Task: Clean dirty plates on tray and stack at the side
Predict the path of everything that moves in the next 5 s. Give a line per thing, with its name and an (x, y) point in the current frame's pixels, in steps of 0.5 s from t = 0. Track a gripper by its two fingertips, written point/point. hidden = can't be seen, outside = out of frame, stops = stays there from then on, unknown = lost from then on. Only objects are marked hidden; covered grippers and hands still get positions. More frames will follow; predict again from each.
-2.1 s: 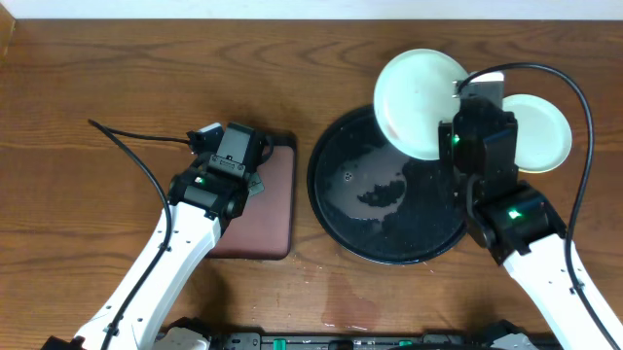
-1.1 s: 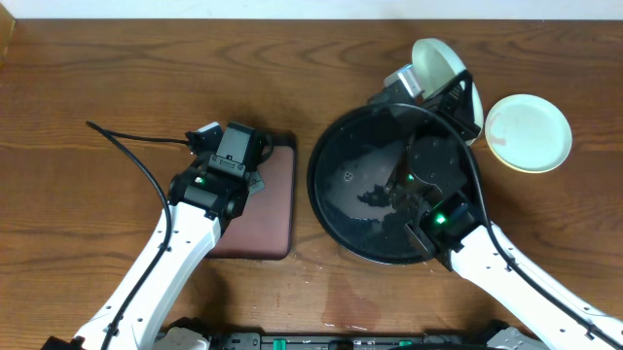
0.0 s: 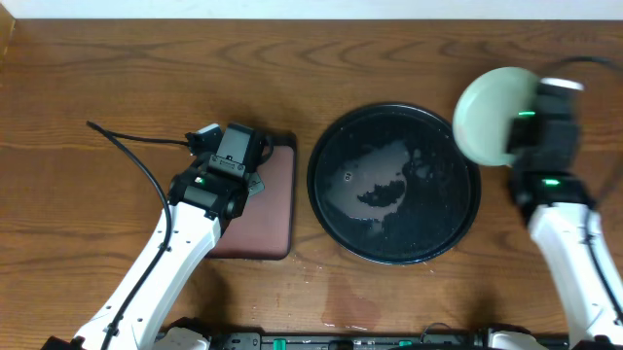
pale green plate: (500, 116) (546, 118) (545, 122) (537, 126) (530, 131) stops
robot's left gripper: (230, 176)/(232, 176) (230, 176)/(232, 176) (230, 176)/(232, 175) (234, 176)/(236, 175) (246, 176)/(249, 175) (239, 189)/(256, 179) (236, 167)/(250, 159) (236, 183)/(240, 181) (233, 180)/(237, 178) (240, 182)/(248, 178) (252, 198)/(254, 197)
robot's right gripper: (549, 119)/(549, 119) (594, 147)/(594, 147) (566, 154)/(570, 161) (520, 130)/(531, 143) (487, 141)/(505, 150) (480, 146)/(501, 154) (479, 147)/(500, 155) stops

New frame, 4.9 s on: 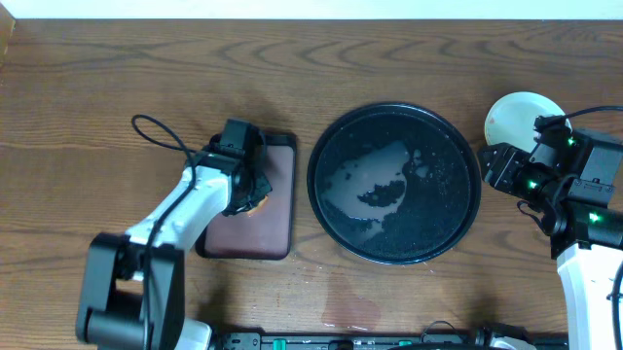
robot's left gripper: (250, 196)/(254, 194) (252, 188)/(253, 187) (236, 174)/(244, 170) (240, 179)/(242, 177) (243, 175)/(251, 171) (263, 192)/(266, 191) (249, 187)/(265, 178) (220, 198)/(254, 179) stops
robot's right gripper: (479, 151)/(501, 159) (480, 152)/(502, 160) (481, 152)/(503, 161) (480, 153)/(504, 162) (478, 153)/(505, 163) (477, 154)/(505, 165) (477, 155)/(505, 165) (481, 186)/(514, 195) (475, 200)/(524, 210) (481, 204)/(532, 217) (448, 196)/(499, 193)

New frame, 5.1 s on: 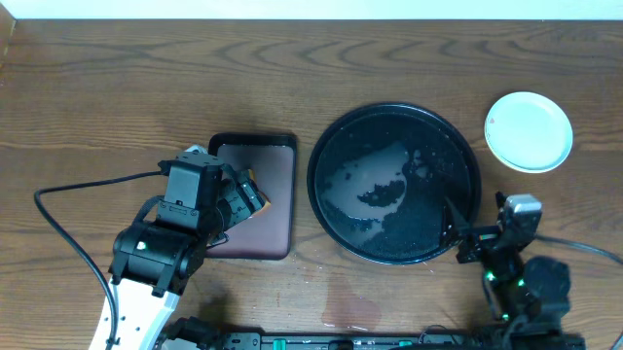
robot's left gripper: (219, 202)/(255, 183) (219, 202)/(255, 183) (219, 202)/(255, 183) (219, 202)/(255, 183) (219, 202)/(255, 183) (219, 202)/(255, 182) (219, 202)/(255, 182) (217, 209)/(254, 189) (199, 208)/(238, 191) (172, 209)/(211, 197) (159, 208)/(200, 197)
robot's right gripper: (445, 199)/(495, 194) (449, 200)/(498, 199) (456, 199)/(509, 199) (456, 200)/(508, 199) (456, 200)/(508, 199) (458, 199)/(511, 199) (462, 199)/(517, 198) stops

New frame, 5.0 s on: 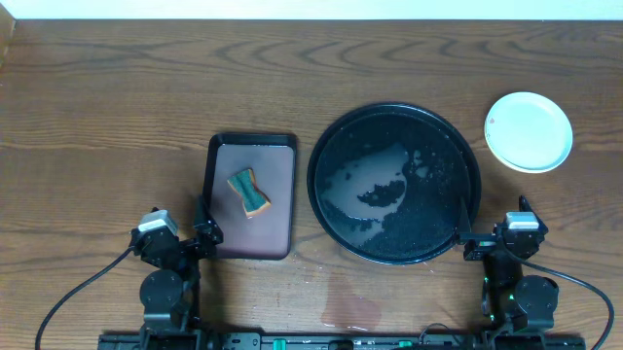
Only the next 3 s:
robot's left gripper: (159, 208)/(199, 197) (156, 208)/(197, 198) (164, 203)/(207, 198) (171, 200)/(215, 199) stops

